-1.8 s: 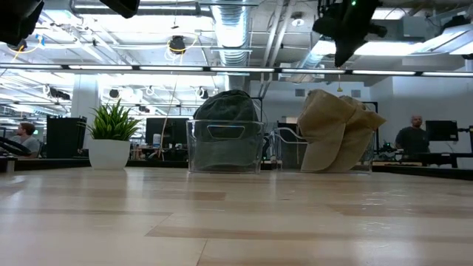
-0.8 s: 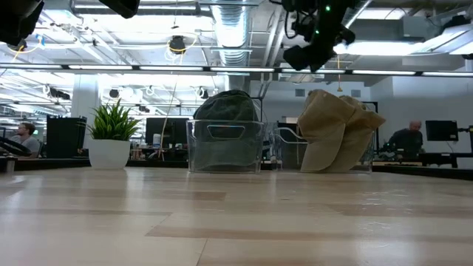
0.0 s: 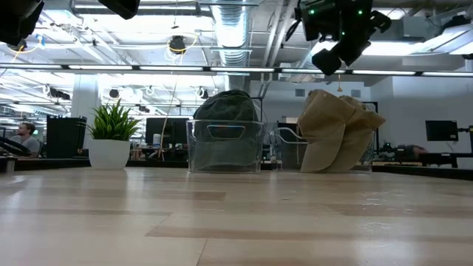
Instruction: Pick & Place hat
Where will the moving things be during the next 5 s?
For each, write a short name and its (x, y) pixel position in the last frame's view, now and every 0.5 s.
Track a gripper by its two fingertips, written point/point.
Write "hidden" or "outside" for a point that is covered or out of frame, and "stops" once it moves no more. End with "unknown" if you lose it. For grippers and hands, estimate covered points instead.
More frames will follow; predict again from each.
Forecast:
robot's right gripper: (348, 65)/(348, 65) (357, 79)/(357, 79) (360, 87)/(360, 87) (358, 88)/(358, 88) (366, 92)/(366, 92) (370, 94)/(370, 94) (360, 74)/(360, 74) (356, 43)/(356, 43) (326, 37)/(326, 37) outside outside

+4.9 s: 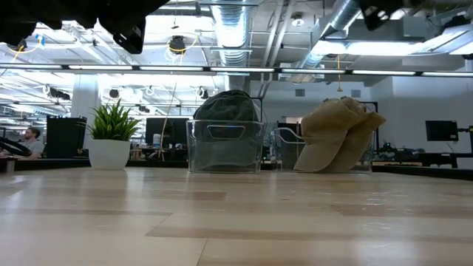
robot's left gripper: outside outside outside outside (96, 32)/(84, 23) (106, 50)/(95, 42) stops
robot's right gripper: outside (402, 21)/(402, 21) (405, 44)/(405, 44) (406, 56)/(406, 56) stops

